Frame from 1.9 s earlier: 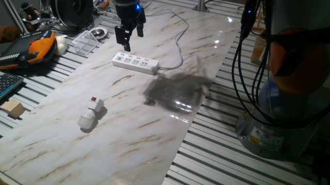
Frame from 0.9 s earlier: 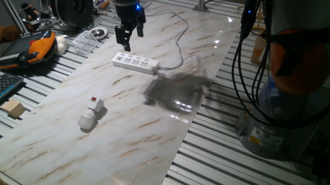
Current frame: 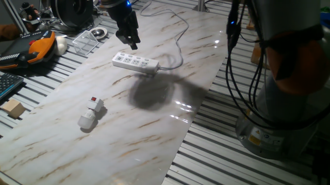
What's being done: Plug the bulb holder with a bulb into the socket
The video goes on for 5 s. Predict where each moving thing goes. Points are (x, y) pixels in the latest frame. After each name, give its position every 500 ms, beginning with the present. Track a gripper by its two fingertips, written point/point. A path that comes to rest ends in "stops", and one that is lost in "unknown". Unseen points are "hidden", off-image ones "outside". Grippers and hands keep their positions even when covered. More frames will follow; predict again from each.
gripper: (135, 48)/(137, 42) (136, 45)/(136, 45) (136, 45)/(136, 45) (136, 45)/(136, 45) (136, 45)/(136, 45) (121, 45)/(121, 45) (107, 55)/(107, 55) (97, 70)/(99, 69) (84, 85)/(94, 81) (79, 91)/(94, 87) (79, 91)/(94, 90)

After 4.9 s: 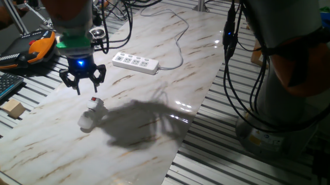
white bulb holder with bulb: (90, 114) (90, 114) (90, 114) (90, 114) (90, 114) (90, 114) (90, 114) (90, 114) (90, 114) (91, 112) (96, 101)
gripper: (79, 91)/(94, 90) (80, 93)/(95, 94) (81, 93)/(95, 95) (82, 93)/(94, 95) (80, 94)/(95, 100) (81, 97)/(96, 104) (83, 97)/(98, 104) (84, 99)/(100, 105) (89, 102)/(99, 106) (89, 100)/(99, 103) (95, 91)/(105, 94)

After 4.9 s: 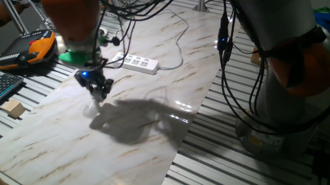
white bulb holder with bulb: (94, 103) (102, 93) (109, 82) (110, 79) (111, 79) (115, 74) (119, 68) (123, 63) (128, 60) stops
gripper: (92, 94)/(102, 97) (99, 83)/(109, 85) (107, 73)/(117, 75) (109, 71)/(118, 73) (109, 71)/(119, 72) (109, 71)/(119, 72) (113, 64)/(123, 65) (121, 56)/(130, 57) (126, 53)/(135, 54) (127, 54)/(136, 56) (128, 55)/(137, 56)

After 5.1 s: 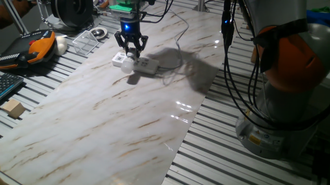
gripper: (128, 55)/(137, 56) (128, 55)/(137, 56) (129, 55)/(137, 57) (130, 56)/(138, 58) (130, 57)/(139, 58) (129, 56)/(138, 58) (129, 57)/(138, 59) (128, 57)/(139, 59) (124, 55)/(139, 58) (121, 51)/(136, 53) (121, 49)/(128, 50)

